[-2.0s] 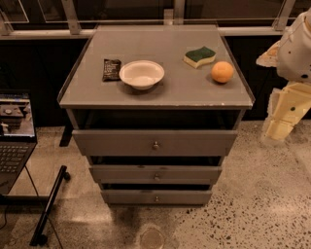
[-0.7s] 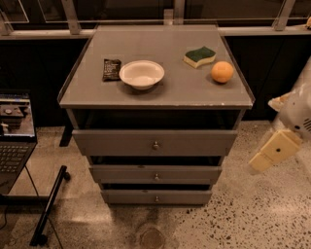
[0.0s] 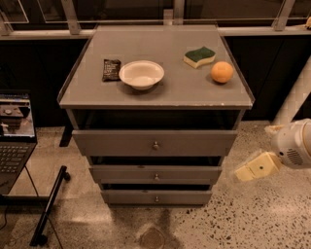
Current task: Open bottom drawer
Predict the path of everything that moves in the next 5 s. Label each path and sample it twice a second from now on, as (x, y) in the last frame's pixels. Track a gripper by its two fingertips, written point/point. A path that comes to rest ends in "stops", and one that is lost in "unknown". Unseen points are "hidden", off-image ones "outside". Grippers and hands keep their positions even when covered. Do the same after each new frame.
robot gripper with yellow fingers: (265, 128)/(236, 177) (255, 134)/(236, 166) (244, 145)/(241, 153) (244, 148)/(242, 154) (240, 172)/(238, 178) (227, 192)/(225, 197) (225, 196)/(224, 200) (227, 199)/(225, 202) (228, 201)/(226, 204) (228, 207)/(226, 210) (228, 213)/(226, 216)

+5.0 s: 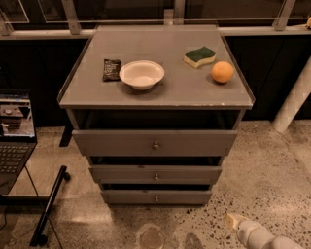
robot gripper with yellow fingers: (228, 213)/(226, 216) (227, 214)/(225, 217) (224, 211)/(222, 214) (220, 208)/(217, 211) (216, 206)/(214, 209) (213, 204)/(210, 207) (207, 203)/(206, 206) (203, 199)/(201, 202) (200, 193)/(198, 196) (198, 190)/(195, 193) (194, 184)/(192, 187)

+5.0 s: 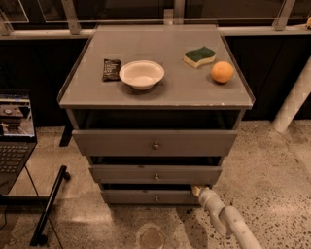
gray wooden drawer with metal knob: (156, 195) (156, 195) (156, 195) (156, 196) (156, 197) (156, 199) (156, 201) stops
robot gripper with yellow fingers: (194, 184)/(192, 187) (194, 184)/(191, 187) (193, 185)/(191, 187) (193, 186)/(191, 189) (192, 187)/(190, 190) (193, 190)/(191, 193) (193, 193)/(191, 196) (193, 194)/(191, 197) (192, 196)/(190, 199) (191, 197)/(189, 200) (188, 197)/(187, 200)

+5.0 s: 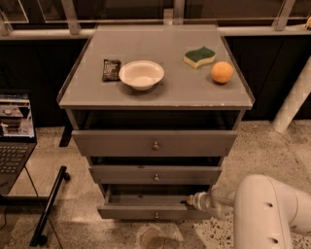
gray wooden drawer with metal knob: (156, 202) (156, 204) (156, 205) (156, 207) (156, 209) (156, 212) (156, 214) (156, 216) stops
robot gripper with yellow fingers: (188, 197)/(187, 200) (188, 198)/(187, 202) (188, 200)/(187, 203) (188, 205)/(187, 208) (190, 209)/(188, 212) (192, 213)/(190, 217) (193, 215)/(191, 219) (196, 217)/(194, 221) (198, 218)/(196, 222) (199, 213)/(198, 216) (199, 211)/(198, 214)

